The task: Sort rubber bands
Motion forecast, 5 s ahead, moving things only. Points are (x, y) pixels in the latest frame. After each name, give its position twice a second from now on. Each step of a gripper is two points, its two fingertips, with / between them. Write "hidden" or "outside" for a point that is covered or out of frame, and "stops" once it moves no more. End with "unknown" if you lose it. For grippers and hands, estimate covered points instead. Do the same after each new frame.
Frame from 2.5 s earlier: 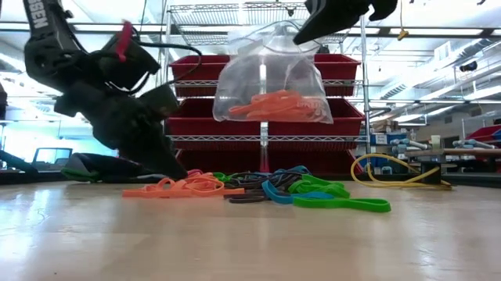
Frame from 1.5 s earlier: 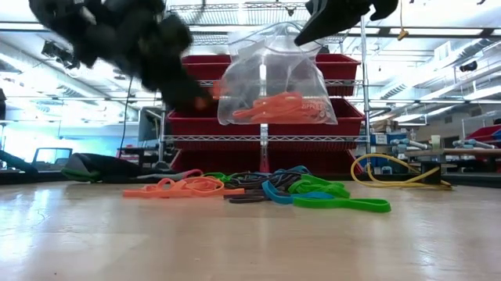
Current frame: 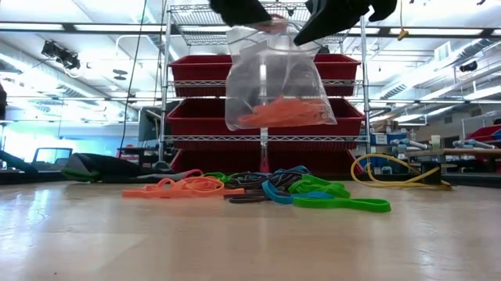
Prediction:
orange rubber band: (272, 24) (276, 52) (280, 79) (283, 101) (283, 100) stops
thin orange rubber band: (200, 185) (200, 185) (200, 185) (200, 178) (197, 142) (195, 106) (189, 85) (173, 121) (157, 157) (144, 186) (144, 186)
orange rubber band: (190, 187) (190, 187) (190, 187) (190, 180) (188, 148) (186, 115) (183, 95) (178, 126) (172, 157) (168, 182) (168, 182)
orange rubber band: (184, 180) (184, 180) (184, 180) (184, 180) (184, 179) (184, 179) (183, 178) (179, 178) (175, 178) stops
robot's left gripper: (272, 28)/(271, 22) (240, 32)/(238, 27) (214, 75)/(212, 70) (189, 152)/(183, 151) (190, 192)/(186, 193) (190, 138)/(189, 138) (174, 98)/(174, 97) (167, 143)/(164, 142) (178, 124)/(177, 124) (160, 177)/(155, 180) (165, 185)/(165, 185)

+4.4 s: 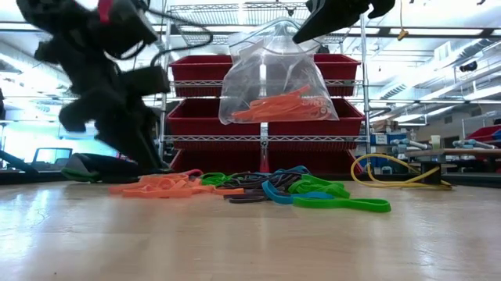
orange rubber band: (172, 178) (172, 178) (172, 178) (172, 178) (172, 179) (186, 147) (208, 94) hidden hidden hidden (263, 44)
robot's left gripper: (160, 168)/(154, 170) (169, 184)/(168, 184) (170, 178)/(168, 179) (164, 177)/(160, 174) (164, 189)/(161, 188) (180, 190)/(180, 190) (206, 117)/(206, 117) (235, 10)/(235, 10) outside (268, 14)/(268, 14) (261, 12)/(263, 12)

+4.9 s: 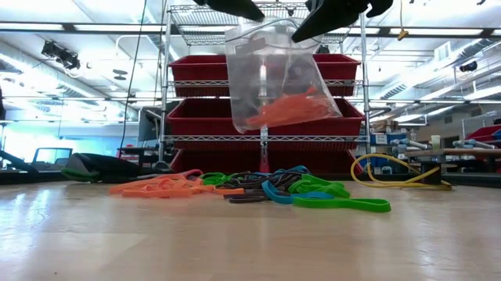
thin orange rubber band: (144, 186) (144, 186) (144, 186) (144, 186) (144, 186) (152, 173) (163, 155) hidden (265, 33) (277, 92) (277, 94)
orange rubber band: (264, 34) (261, 85) (254, 92) stops
robot's left gripper: (262, 17)/(264, 18) (228, 14)/(229, 13) (183, 87)/(177, 90) (150, 163)/(141, 163) (133, 184)/(126, 185) (131, 193)/(129, 193) (186, 67)/(186, 67) outside outside (256, 13)/(256, 12) (204, 51)/(199, 46)

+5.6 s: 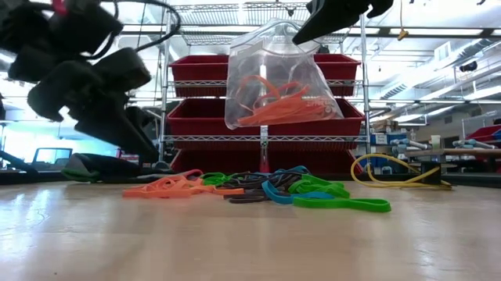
orange rubber band: (286, 100) (284, 100) (286, 100) (287, 101) (287, 101) (295, 103) (295, 104) (292, 104) (291, 103) (289, 102) (287, 101)
thin orange rubber band: (278, 95) (277, 95) (278, 96) (278, 97) (278, 98) (286, 101) (287, 102) (283, 102) (282, 102) (280, 101) (278, 100)
orange rubber band: (167, 183) (167, 183) (174, 162) (203, 60) (250, 18) (271, 42) (277, 74) (279, 90) (277, 91) stops
orange rubber band: (186, 183) (186, 183) (186, 183) (186, 183) (186, 183) (186, 183) (186, 183) (186, 183) (186, 183) (187, 182) (189, 156)
robot's left gripper: (157, 156)/(148, 154) (148, 191)/(140, 192) (149, 184)/(149, 184) (205, 45)/(205, 45) outside (260, 51)/(260, 51) (258, 21)/(253, 14) (202, 66)/(191, 57) (178, 159)/(167, 156) (178, 188)/(172, 189) (182, 179)/(182, 179)

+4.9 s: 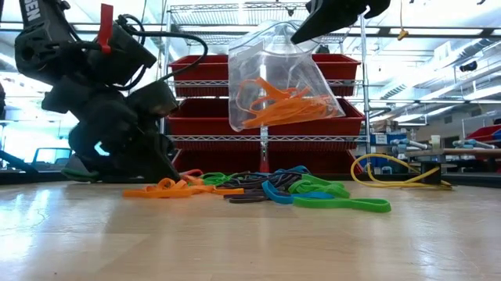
orange rubber band: (187, 181) (196, 58) (223, 48) (250, 38) (271, 37) (268, 69) (266, 94) stops
orange rubber band: (190, 189) (190, 189) (190, 189) (190, 189) (190, 189) (190, 189) (190, 189) (190, 189) (190, 189) (201, 155) (230, 83)
robot's left gripper: (181, 188)/(181, 188) (205, 51)/(205, 51) outside (273, 40)/(274, 40) (262, 28)/(262, 25) (220, 30)/(217, 26) (189, 115)/(179, 112) (149, 189)/(136, 191) (169, 199)/(159, 201) (164, 188)/(164, 188) (227, 2)/(227, 2)

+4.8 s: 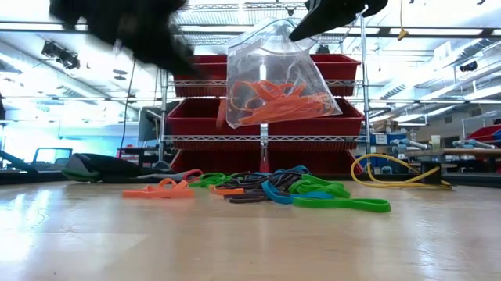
clear plastic zip bag: (278, 76) (278, 81) (280, 84) (281, 81) (274, 73) (268, 64) stops
orange rubber band: (283, 98) (284, 103) (291, 106) (296, 102) (285, 95) (275, 87) stops
thin orange rubber band: (274, 98) (274, 103) (281, 106) (287, 104) (277, 96) (267, 88) stops
orange rubber band: (272, 92) (272, 97) (278, 100) (283, 98) (273, 91) (264, 84) stops
orange rubber band: (254, 96) (253, 101) (258, 106) (263, 104) (255, 96) (246, 88) (244, 86) (246, 87) stops
orange rubber band: (264, 91) (264, 96) (270, 99) (275, 97) (266, 91) (257, 85) stops
orange rubber band: (218, 105) (247, 51) (267, 38) (267, 66) (260, 63) (253, 61) stops
orange rubber band: (157, 194) (157, 194) (157, 194) (157, 194) (157, 194) (157, 194) (157, 194) (157, 194) (162, 192) (182, 76) hidden
robot's left gripper: (209, 77)/(209, 77) outside (265, 31)/(265, 31) (251, 53)/(251, 53) (263, 18)/(262, 12) (195, 35)/(184, 20) (130, 162)/(107, 152) (136, 203)/(119, 205) (134, 192)/(133, 192) (159, 57)/(159, 57) outside
robot's right gripper: (290, 39)/(290, 39) (292, 50)/(292, 50) (290, 43)/(290, 43) (290, 42)/(290, 42) (288, 42)/(288, 42) (280, 24)/(280, 24) (278, 18)/(278, 18) (278, 20)/(278, 20) stops

